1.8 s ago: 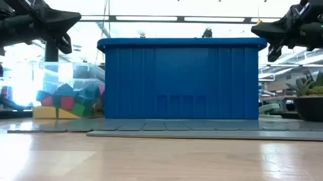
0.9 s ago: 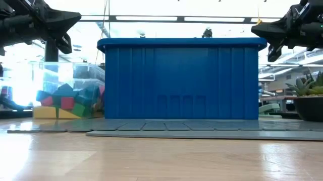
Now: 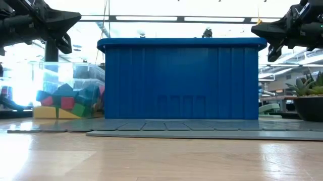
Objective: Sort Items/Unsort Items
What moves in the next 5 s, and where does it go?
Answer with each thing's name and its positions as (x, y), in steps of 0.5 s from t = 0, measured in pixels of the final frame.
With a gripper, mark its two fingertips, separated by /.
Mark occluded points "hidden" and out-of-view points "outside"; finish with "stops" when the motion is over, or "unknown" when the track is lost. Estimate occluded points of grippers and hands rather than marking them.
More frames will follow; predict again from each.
left gripper: (80, 14)/(81, 17) (80, 14)/(81, 17) (79, 13)/(80, 16) (78, 9)/(79, 12) (77, 5)/(78, 8) (76, 3)/(77, 5) (76, 2)/(77, 3) (75, 0)/(76, 1) (75, 0)/(76, 2) (76, 0)/(77, 2) (77, 4)/(78, 5)

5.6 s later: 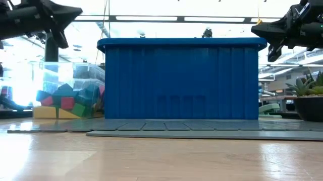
left gripper: (81, 9)/(82, 12) (85, 21)/(86, 24) outside outside (62, 10)/(65, 11) (51, 59)/(55, 58) (57, 79)/(61, 77) (58, 86)/(64, 77) (63, 85)/(71, 73) (62, 87)/(70, 76) (48, 111)/(59, 100)
right gripper: (252, 28)/(251, 31) (252, 28)/(251, 31) (252, 28)/(251, 31) (252, 28)/(251, 31) (252, 28)/(251, 31) (252, 28)/(251, 31) (262, 0)/(261, 2) outside outside outside outside

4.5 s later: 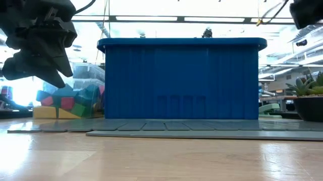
succulent plant in black pot: (313, 100) (313, 100) (313, 100) (313, 100) (313, 100) (315, 99) (308, 100) (303, 101) stops
gray mat with slatted edges: (172, 125) (172, 125) (172, 125) (172, 125) (175, 125) (176, 125) (174, 125) (173, 126) (171, 126) (161, 128) (160, 128)
gray rectangular mat with slits: (217, 130) (217, 130) (217, 130) (217, 130) (219, 130) (219, 131) (217, 132) (216, 132) (216, 132) (207, 133) (207, 133)
left gripper: (62, 87)/(70, 76) (48, 111)/(59, 100) (42, 124)/(53, 114) (47, 123)/(57, 113) (52, 124)/(62, 114) (55, 124)/(63, 115) (55, 124)/(63, 115) (55, 124)/(63, 115) (52, 124)/(59, 116) (40, 109)/(45, 96) (24, 91)/(31, 83)

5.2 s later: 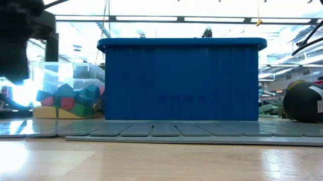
gray mat with slatted edges: (159, 128) (159, 128) (150, 128) (150, 128) (153, 124) (158, 114) (144, 71) (117, 20) (99, 18) (81, 15) (61, 9)
gray rectangular mat with slits: (207, 133) (207, 133) (198, 133) (194, 133) (195, 134) (198, 135) stops
left gripper: (18, 83)/(25, 78) outside outside (0, 128)/(3, 118) (0, 134)/(3, 123) (0, 131)/(3, 123) (0, 123)/(3, 118) outside outside outside outside

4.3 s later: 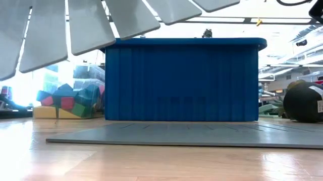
large blue plastic bin: (182, 78) (182, 78) (182, 78) (182, 78) (182, 78) (180, 78) (178, 78) (177, 78) (177, 80) (177, 83) (177, 84)
gray mat with slatted edges: (88, 18) (69, 12) (49, 6) (42, 3) (54, 5) (58, 6) (59, 6) (60, 6) (61, 6) (63, 6) (64, 5)
right gripper: outside outside outside outside (208, 39)/(205, 36) (210, 46)/(207, 42) (214, 57)/(211, 52) (216, 63)/(214, 58) (214, 51)/(212, 47) (213, 39)/(211, 37) (194, 39)/(196, 38)

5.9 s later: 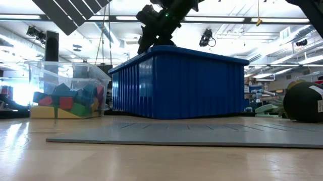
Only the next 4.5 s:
clear box of colorful blocks: (67, 90) (67, 90) (67, 90) (67, 90) (67, 90) (67, 90) (63, 89) (59, 87) (55, 85) (55, 85)
right gripper: (139, 54)/(153, 54) (159, 48)/(163, 49) (148, 40)/(154, 44) (141, 49)/(156, 51) (152, 56)/(160, 56) (178, 58)/(180, 56) (194, 57)/(195, 55) (208, 54)/(207, 53) (222, 52)/(220, 51) (223, 53)/(221, 52)

